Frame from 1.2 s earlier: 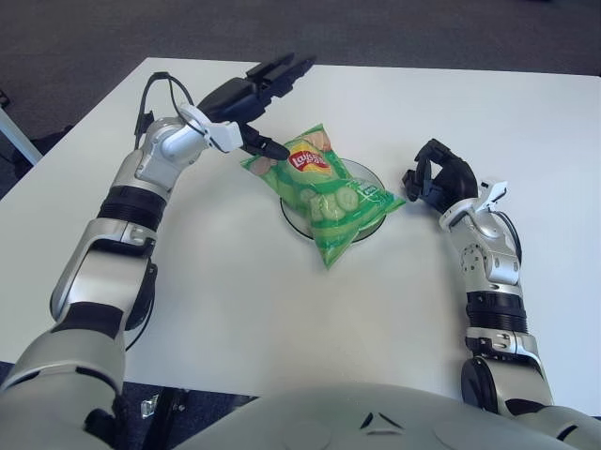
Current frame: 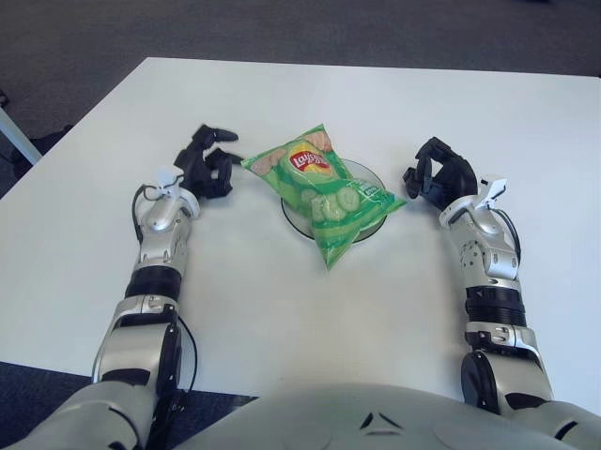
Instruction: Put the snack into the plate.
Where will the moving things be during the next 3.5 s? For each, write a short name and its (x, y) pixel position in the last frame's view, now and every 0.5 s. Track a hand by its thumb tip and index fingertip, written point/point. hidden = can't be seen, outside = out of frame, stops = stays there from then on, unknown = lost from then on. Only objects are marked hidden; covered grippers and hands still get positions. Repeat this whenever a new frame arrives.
left robot hand: (241, 160)/(237, 137) (234, 172)/(224, 145) (234, 181)/(228, 151) (234, 186)/(231, 154) (234, 190)/(234, 158) (237, 195)/(239, 161) (239, 194)/(241, 161) (241, 194)/(243, 161)
right robot hand: (424, 160)/(416, 157) (428, 157)/(421, 157) (427, 155)/(420, 154) (428, 154)/(425, 152) (429, 153)/(430, 150) (432, 149)/(436, 146) stops

